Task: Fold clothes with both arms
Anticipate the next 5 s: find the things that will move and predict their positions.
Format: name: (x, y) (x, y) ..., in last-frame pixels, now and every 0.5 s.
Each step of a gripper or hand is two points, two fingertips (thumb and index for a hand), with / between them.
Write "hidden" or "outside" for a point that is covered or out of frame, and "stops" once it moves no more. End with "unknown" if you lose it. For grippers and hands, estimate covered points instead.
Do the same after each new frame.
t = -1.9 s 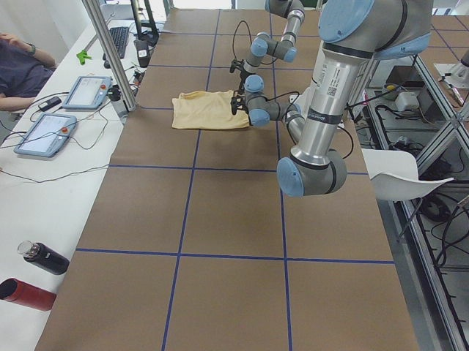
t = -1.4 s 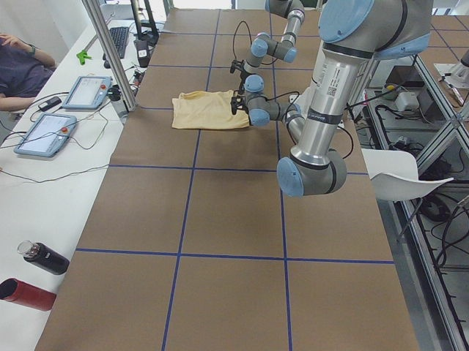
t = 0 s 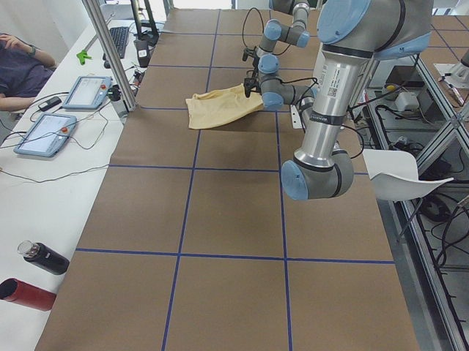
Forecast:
yellow shirt: (223, 107) (228, 108) (232, 109) (232, 110) (228, 111) (225, 111) stops
robot's left gripper: (264, 105)/(264, 104) (281, 95)/(281, 95) (268, 102)/(268, 101) (247, 102)/(247, 102) (230, 109)/(230, 109) (219, 113)/(219, 113) (214, 119)/(214, 119) (207, 124)/(210, 114) stops
robot's right gripper: (249, 88)/(250, 88) (264, 81)/(264, 81) (252, 83)/(253, 83) (234, 85)/(234, 84) (222, 90)/(222, 89) (216, 91)/(216, 90) (213, 91)/(214, 90) (209, 90)/(211, 81) (224, 94)/(225, 83) (233, 100)/(234, 93) (225, 96)/(225, 96)

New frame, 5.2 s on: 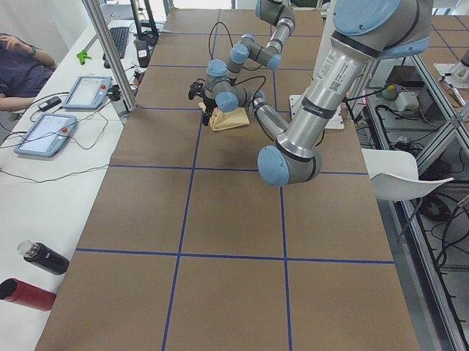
person's hand: (4, 45)/(0, 38) (4, 43)/(0, 37) (4, 41)/(0, 36) (4, 39)/(0, 35) (4, 38)/(0, 33) (5, 38)/(1, 31) stops
robot's left gripper: (206, 125)/(211, 112) (207, 125)/(212, 112) (207, 124)/(212, 111) (207, 122)/(212, 108) (191, 125)/(201, 113) (173, 158)/(188, 144) (178, 195)/(193, 177) (194, 216)/(205, 195) (209, 232)/(217, 208) (211, 245)/(218, 220) (215, 247)/(221, 222)
robot's right gripper: (220, 98)/(220, 98) (202, 93)/(202, 93) (194, 90)/(194, 89) (194, 79)/(196, 71) (201, 45)/(202, 37) (220, 21)/(218, 13) (239, 7)/(236, 1) stops

